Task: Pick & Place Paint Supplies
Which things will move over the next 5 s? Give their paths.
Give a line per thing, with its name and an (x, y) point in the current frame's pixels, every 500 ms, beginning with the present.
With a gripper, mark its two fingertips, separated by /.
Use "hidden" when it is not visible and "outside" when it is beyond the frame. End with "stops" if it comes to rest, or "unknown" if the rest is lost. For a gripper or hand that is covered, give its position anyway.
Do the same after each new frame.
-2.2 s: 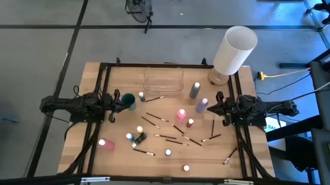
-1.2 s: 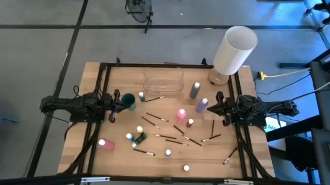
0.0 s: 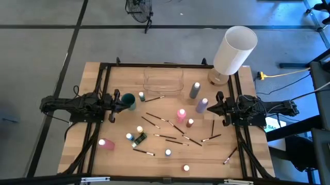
robot's left gripper: (131, 106)/(131, 107) (131, 106)/(131, 107) (131, 106)/(131, 107) (131, 106)/(131, 107) (131, 106)/(131, 107) (131, 106)/(131, 107) (131, 106)/(131, 107) (131, 106)/(131, 107) (131, 106)/(131, 107) (131, 100)/(131, 100) (126, 91)/(127, 92)
robot's right gripper: (207, 109)/(207, 109) (207, 109)/(207, 109) (208, 108)/(208, 108) (208, 108)/(208, 108) (209, 106)/(208, 106) (208, 103)/(208, 102) (208, 105)/(208, 99) (213, 102)/(213, 93) (210, 103)/(211, 93) (205, 96)/(208, 89) (204, 102)/(207, 94)

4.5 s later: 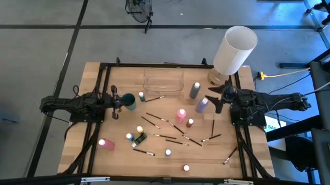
purple paint bottle: (202, 105) (202, 105) (202, 105) (202, 105) (202, 105) (201, 105) (201, 104) (200, 104) (195, 89) (182, 73) (174, 71)
robot's left gripper: (131, 100)/(131, 100) (126, 91)/(127, 92) (124, 82)/(126, 86) (120, 77)/(123, 81) (120, 76)/(123, 81) (120, 75)/(123, 80) (121, 76)/(124, 80) (122, 77)/(125, 82) stops
robot's right gripper: (205, 96)/(208, 89) (204, 102)/(207, 94) (204, 103)/(206, 95) (203, 104)/(206, 96) (202, 103)/(205, 96) (202, 103)/(205, 97) (202, 102)/(203, 98) (201, 101)/(202, 97) (196, 87)/(198, 83) (180, 70)/(182, 66) (173, 65)/(175, 62)

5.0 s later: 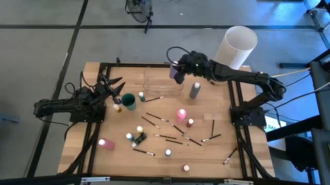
purple paint bottle: (174, 70) (174, 71) (174, 72) (173, 72) (172, 72) (167, 74) stops
robot's left gripper: (123, 78)/(126, 82) (124, 79)/(127, 83) (125, 80)/(127, 84) (125, 80)/(128, 84) (125, 80)/(128, 84) (125, 80)/(128, 84) (125, 80)/(128, 84) (125, 80)/(128, 85) (125, 81)/(128, 85) (126, 82)/(129, 86) (128, 86)/(130, 91)
robot's right gripper: (173, 65)/(175, 62) (172, 65)/(175, 63) (172, 67)/(175, 65) (172, 67)/(174, 65) (169, 67)/(172, 65) (166, 68)/(168, 66) (164, 69)/(166, 66) (163, 70)/(166, 67) (162, 71)/(166, 66) (162, 70)/(168, 64) (174, 71)/(181, 64)

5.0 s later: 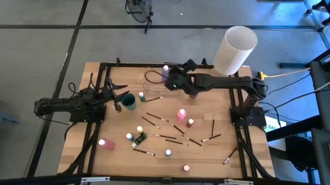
robot's left gripper: (128, 86)/(130, 91) (139, 93)/(140, 98) (152, 100)/(152, 105) (157, 115)/(155, 120) (161, 114)/(159, 118) (160, 113)/(159, 118) (164, 111)/(163, 115) (166, 111)/(166, 115) (166, 112)/(165, 117) (167, 113)/(166, 118) (166, 116)/(166, 120)
robot's right gripper: (172, 71)/(180, 64) (186, 82)/(193, 75) (189, 91)/(197, 83) (191, 100)/(199, 92) (190, 122)/(196, 112) (189, 151)/(193, 138) (187, 152)/(191, 140) (188, 154)/(191, 141) (179, 154)/(182, 140) (173, 156)/(176, 142) (173, 156)/(176, 142)

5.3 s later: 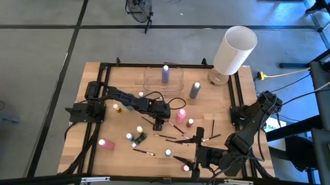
black-handled paintbrush: (157, 117) (157, 117) (157, 117) (157, 117) (157, 117) (157, 116) (155, 117) hidden hidden hidden (129, 95)
robot's left gripper: (166, 117)/(165, 121) (167, 116)/(166, 121) (167, 116)/(167, 120) (167, 117)/(166, 120) (166, 119)/(166, 119) (166, 119)/(166, 119) (166, 119)/(166, 119) (169, 120)/(169, 120) (173, 113)/(173, 113) (154, 96)/(154, 96) (131, 93)/(131, 93)
robot's right gripper: (173, 156)/(176, 142) (173, 156)/(176, 142) (173, 156)/(176, 142) (173, 156)/(176, 142) (173, 156)/(176, 142) (173, 159)/(175, 145) (173, 159)/(175, 145) (174, 159)/(175, 145) (173, 161)/(174, 146) (173, 164)/(173, 150) (170, 166)/(170, 152)

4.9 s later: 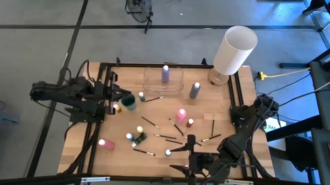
black-handled paintbrush: (130, 96) (126, 92) (123, 90) (125, 92) (127, 95) (128, 96) (129, 97) (128, 97) (126, 99) stops
robot's left gripper: (132, 93)/(132, 93) (121, 86)/(121, 86) (122, 85)/(122, 85) (125, 88)/(125, 88) (128, 91)/(128, 91) (130, 92)/(130, 92) (130, 92)/(130, 92) (130, 91)/(131, 92) (129, 89)/(131, 94) (127, 86)/(130, 93) (120, 80)/(122, 89)

